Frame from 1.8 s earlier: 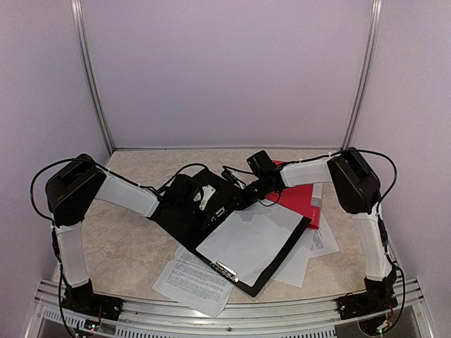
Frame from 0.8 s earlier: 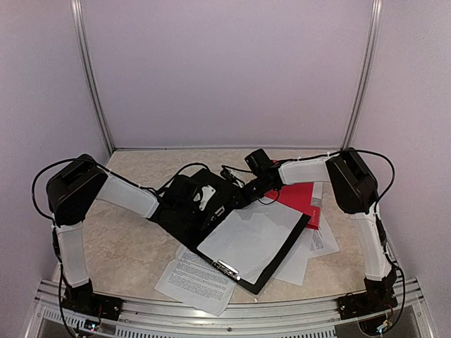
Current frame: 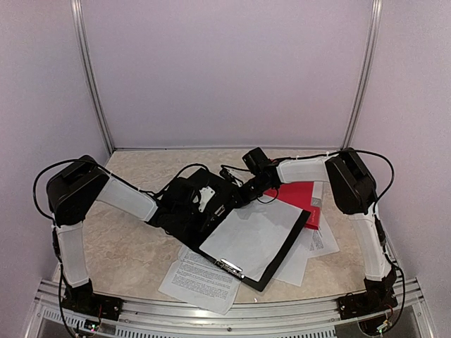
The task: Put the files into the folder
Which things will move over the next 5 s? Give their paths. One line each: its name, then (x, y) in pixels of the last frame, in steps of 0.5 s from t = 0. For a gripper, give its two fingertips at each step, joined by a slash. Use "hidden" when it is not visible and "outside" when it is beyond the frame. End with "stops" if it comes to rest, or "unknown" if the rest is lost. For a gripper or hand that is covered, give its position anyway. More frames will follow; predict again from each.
black clip folder: (228, 224) (228, 224) (228, 224) (228, 224) (228, 224) (228, 224) (229, 224) (229, 224) (222, 229) (218, 233) (216, 234)
robot's left gripper: (214, 216)/(219, 221) (214, 216)/(219, 221) (214, 216)/(219, 221) (214, 216)/(219, 221) (214, 215)/(219, 220) (213, 215)/(219, 220) (214, 214)/(223, 222) (204, 212)/(220, 223) (185, 202)/(207, 214) (162, 203)/(188, 211) (145, 202)/(173, 205)
robot's right gripper: (227, 206)/(227, 206) (227, 206)/(227, 206) (227, 206)/(227, 206) (226, 206)/(227, 206) (226, 206)/(226, 206) (226, 204)/(226, 204) (226, 202)/(226, 202) (226, 201)/(226, 201) (217, 208)/(217, 208) (207, 217)/(208, 215) (192, 226)/(195, 222)

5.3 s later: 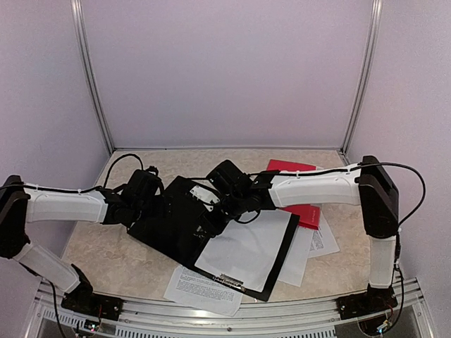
black clip folder: (216, 234) (216, 234) (216, 234) (216, 234) (216, 234) (216, 234) (216, 234) (216, 234) (216, 234) (216, 229) (214, 217)
creased printed sheet: (211, 270) (211, 270) (211, 270) (211, 270) (211, 270) (211, 270) (211, 270) (211, 270) (211, 270) (211, 264) (213, 251)
robot's left gripper: (143, 200)/(171, 203) (144, 199)/(171, 201) (143, 199)/(171, 201) (143, 199)/(171, 202) (143, 199)/(170, 202) (144, 201)/(171, 203) (153, 195)/(179, 196) (157, 199)/(183, 200) stops
robot's right gripper: (195, 231)/(203, 221) (206, 214)/(217, 204) (207, 225)/(215, 217) (203, 230)/(210, 223) (194, 247)/(201, 237) (218, 229)/(229, 220) (273, 225)/(287, 222) (291, 230)/(305, 232) (288, 228)/(296, 230) (290, 226)/(291, 226) (284, 198)/(284, 198)

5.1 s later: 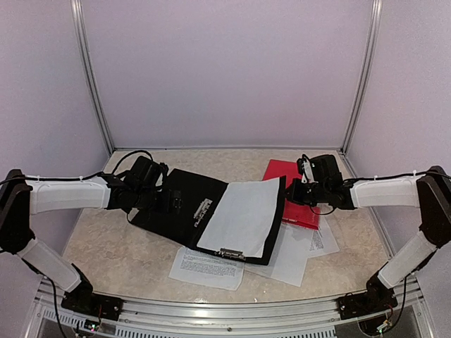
creased printed sheet: (213, 249) (218, 239) (218, 239) (219, 238) (219, 238) (216, 239) (208, 239) (198, 237) (192, 258) (191, 284) (200, 292)
robot's left gripper: (156, 201)/(182, 203) (160, 210)/(185, 213) (178, 248)/(200, 251) (181, 260)/(199, 262) (189, 261)/(198, 262) (188, 262)/(188, 262) (181, 254)/(181, 254) (161, 248)/(162, 248) (170, 243)/(171, 244) (123, 186)/(126, 186) (119, 211)/(136, 212)
robot's right gripper: (284, 193)/(284, 193) (284, 190)/(286, 190) (263, 192)/(274, 188) (239, 244)/(247, 237) (241, 266)/(246, 261) (241, 265)/(246, 261) (238, 256)/(246, 248) (237, 251)/(245, 241) (234, 246)/(242, 236) (233, 242)/(242, 233) (216, 266)/(228, 250)

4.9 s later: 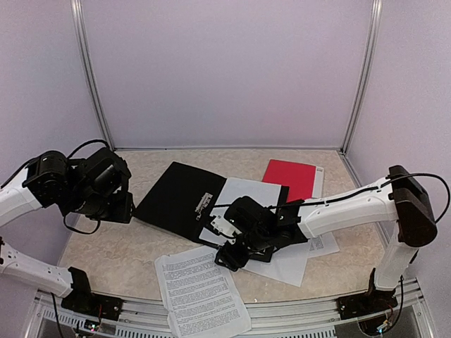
creased printed sheet: (200, 292) (200, 292) (201, 292) (207, 293) (213, 291) (215, 283) (223, 228) (227, 213) (229, 211) (230, 211) (216, 212)
blank white sheet: (269, 246) (269, 246) (261, 251) stops
robot's left gripper: (119, 209)/(135, 211) (134, 225)/(155, 228) (140, 227)/(161, 229) (137, 226)/(158, 228) (134, 223)/(155, 225) (133, 211)/(160, 213) (153, 201)/(180, 198) (184, 207)/(205, 201) (200, 199)/(212, 195) (205, 196)/(208, 195) (196, 194)/(196, 194)
robot's right gripper: (216, 263)/(228, 247) (216, 278)/(230, 263) (213, 273)/(221, 265) (220, 267)/(220, 267) (220, 273)/(220, 273) (224, 252)/(224, 251) (245, 197)/(245, 197) (248, 188)/(249, 188) (251, 188)/(251, 188) (253, 188)/(253, 188) (252, 196)/(271, 191)

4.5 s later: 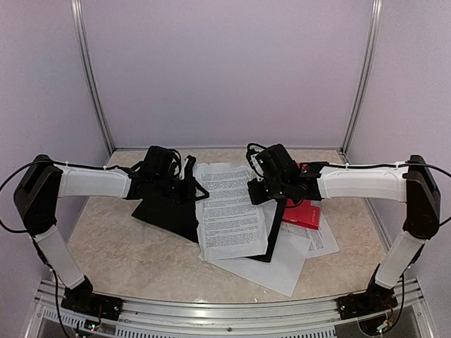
black clip folder: (214, 209) (214, 209) (214, 209) (214, 209) (212, 209) (225, 214) (243, 221) (246, 222) stops
creased printed sheet: (230, 211) (215, 212) (200, 213) (193, 212) (187, 212) (188, 214) (189, 217) (196, 219) (203, 220) (208, 218) (207, 218)
blank white sheet: (260, 254) (260, 254) (260, 254) (260, 254) (260, 254) (273, 253) (289, 252) (293, 251) stops
robot's left gripper: (206, 196)/(208, 195) (195, 193)/(195, 193) (179, 194)/(179, 194) (174, 192)/(174, 192) (169, 192)/(169, 192) (167, 188)/(167, 188) (175, 194)/(175, 194) (186, 198)/(186, 198) (191, 199)/(191, 199) (195, 197)/(195, 197) (195, 197)/(195, 197)
robot's right gripper: (253, 188)/(253, 188) (254, 197)/(273, 192) (279, 197)/(296, 197) (275, 197)/(288, 200) (274, 197)/(275, 197) (284, 184)/(284, 184) (302, 185)/(302, 185) (303, 186)/(303, 186) (303, 185)/(303, 185) (303, 185)/(305, 185) (304, 186)/(307, 185)

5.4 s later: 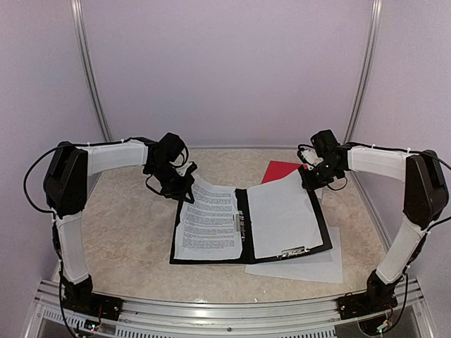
robot's left gripper: (193, 202)/(193, 202) (188, 201)/(195, 201) (177, 198)/(196, 199) (174, 191)/(198, 195) (197, 221)/(215, 232) (201, 230)/(219, 243) (199, 233)/(217, 246) stops
robot's right gripper: (304, 186)/(308, 184) (304, 185)/(310, 183) (305, 183)/(314, 181) (291, 174)/(300, 170) (255, 217)/(260, 213) (242, 236)/(247, 233) (242, 238)/(247, 234) (243, 240)/(248, 237) (242, 242)/(249, 239) (239, 238)/(244, 236) (239, 237)/(243, 236)

